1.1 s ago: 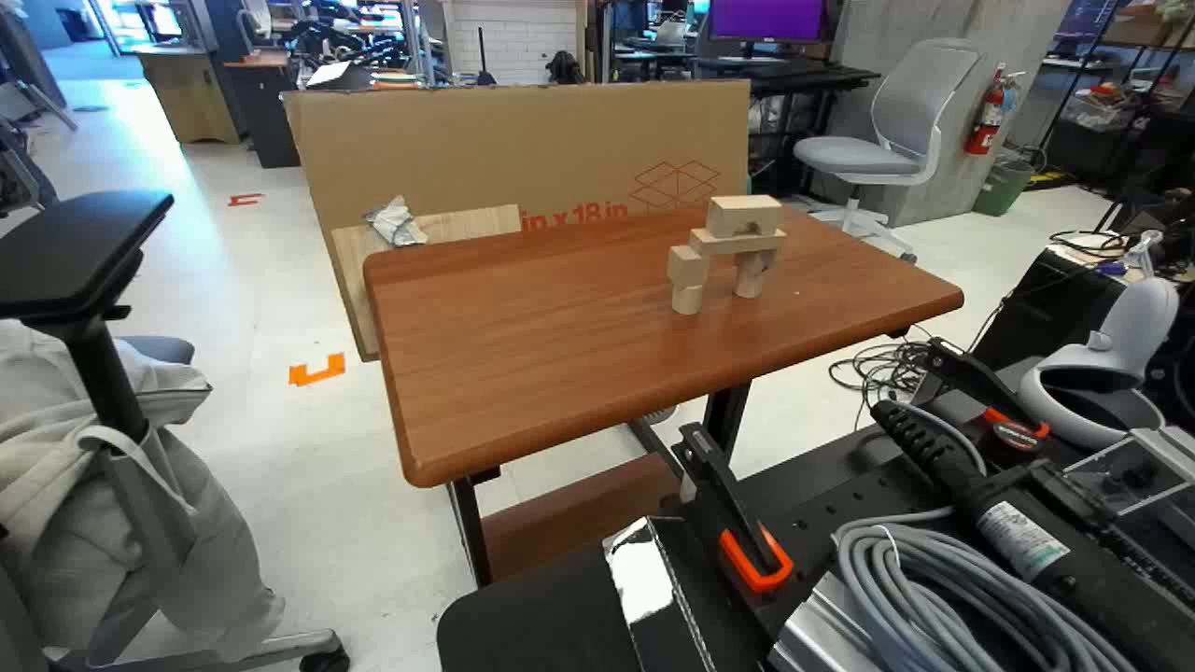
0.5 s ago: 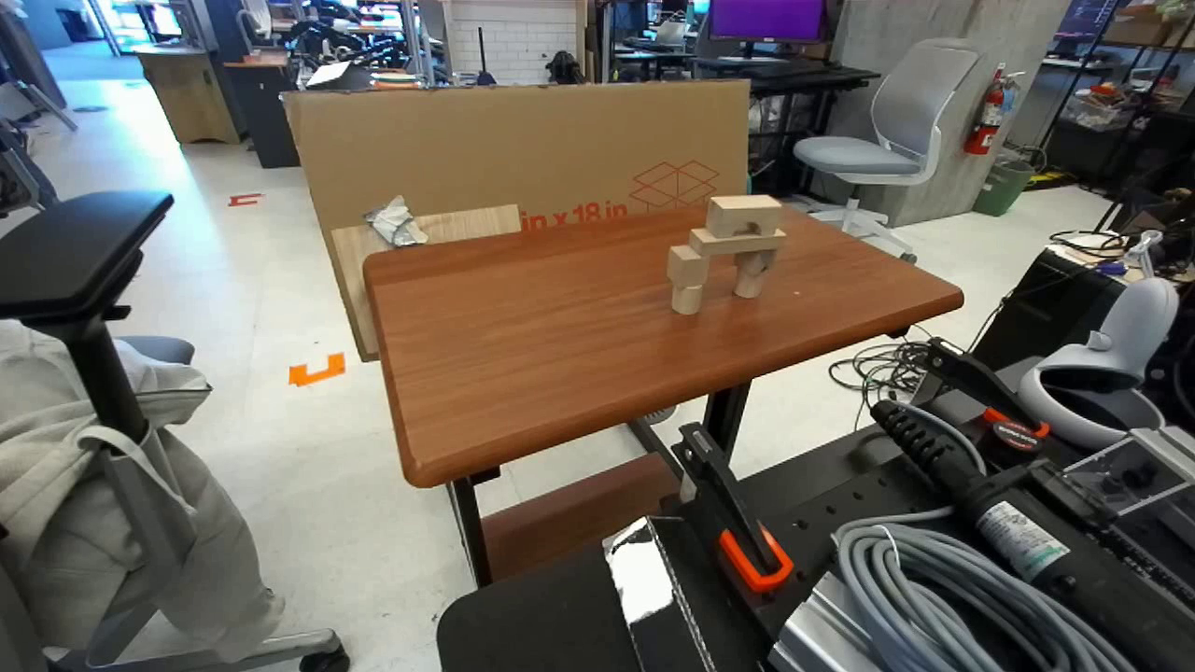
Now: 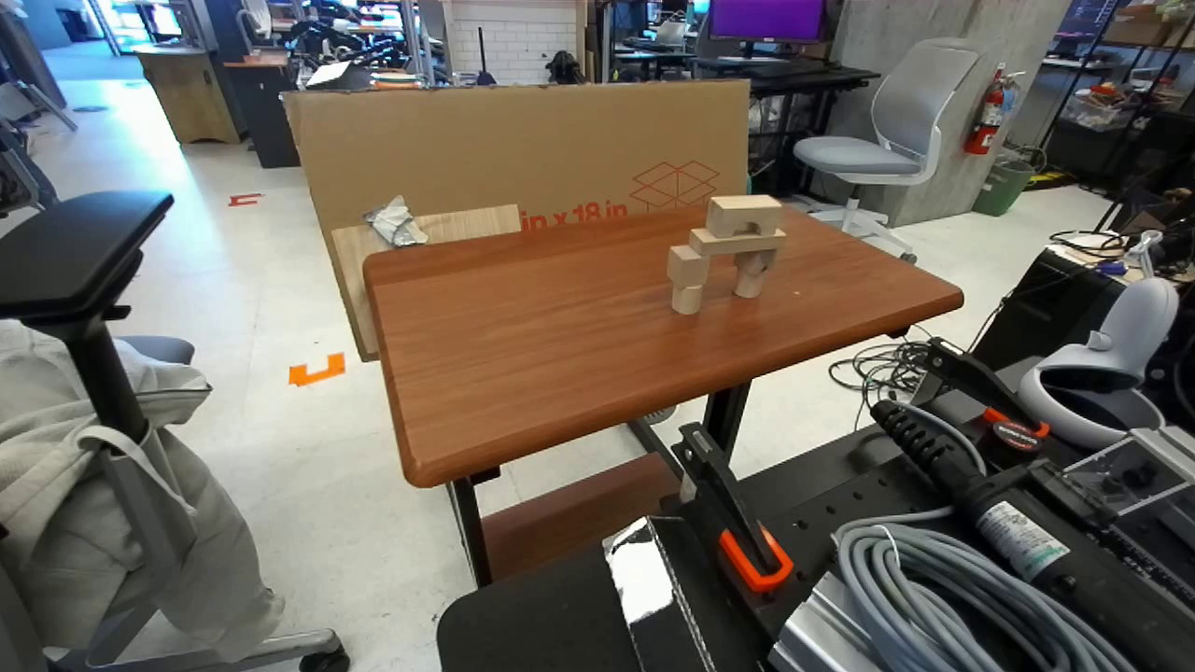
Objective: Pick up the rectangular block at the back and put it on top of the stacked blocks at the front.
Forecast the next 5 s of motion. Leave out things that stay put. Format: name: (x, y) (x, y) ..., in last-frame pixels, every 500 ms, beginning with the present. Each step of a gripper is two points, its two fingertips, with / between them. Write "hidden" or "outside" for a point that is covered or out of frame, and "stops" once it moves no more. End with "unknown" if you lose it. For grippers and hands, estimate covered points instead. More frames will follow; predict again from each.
rectangular wooden block: hidden hidden hidden hidden hidden hidden hidden hidden hidden (743, 179) (742, 144)
gripper: outside outside outside outside (819, 82)/(753, 86) (812, 140)/(754, 147) (791, 184)/(737, 192) (778, 196)/(725, 203) (763, 210)/(722, 215) (757, 203)/(720, 207) (764, 136)/(718, 134)

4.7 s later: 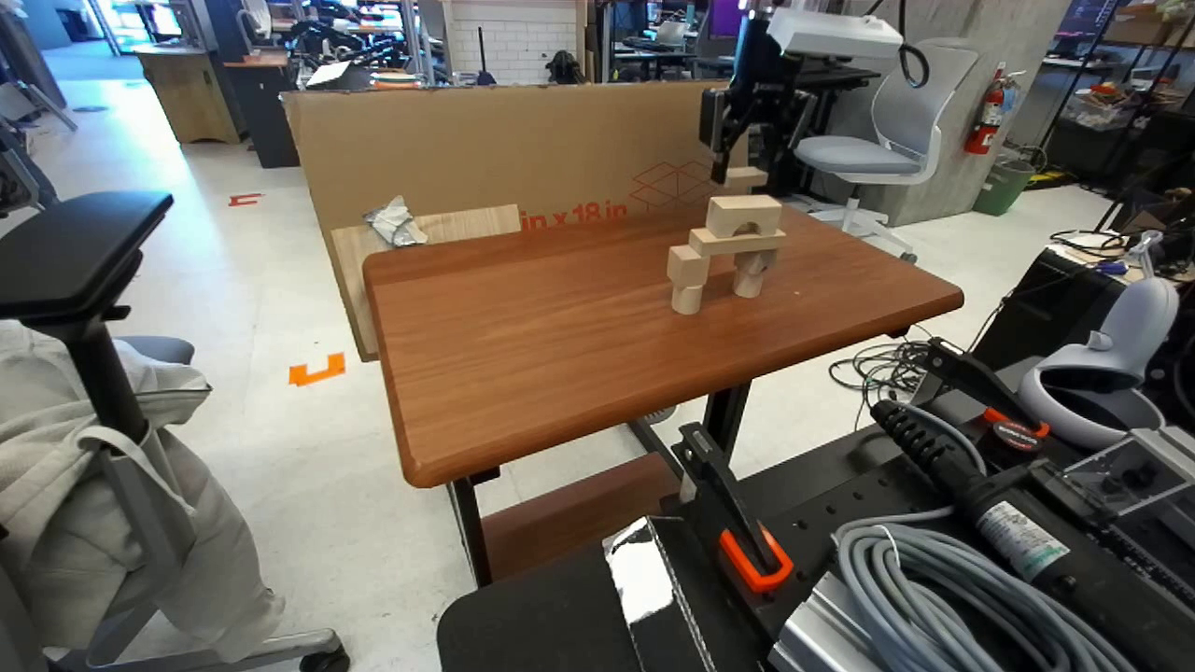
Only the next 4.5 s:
rectangular wooden block: (743, 179) (741, 113) (734, 153) (739, 187) (765, 188) (766, 180) (763, 179) (755, 190) stops
gripper: (760, 180)/(720, 182) (763, 118)/(711, 112) (751, 160)/(689, 153) (765, 199)/(701, 194) (795, 193)/(730, 191) (793, 182)/(730, 185) (786, 182)/(725, 187) (783, 186)/(719, 192) (796, 191)/(711, 200) (843, 85)/(748, 86)

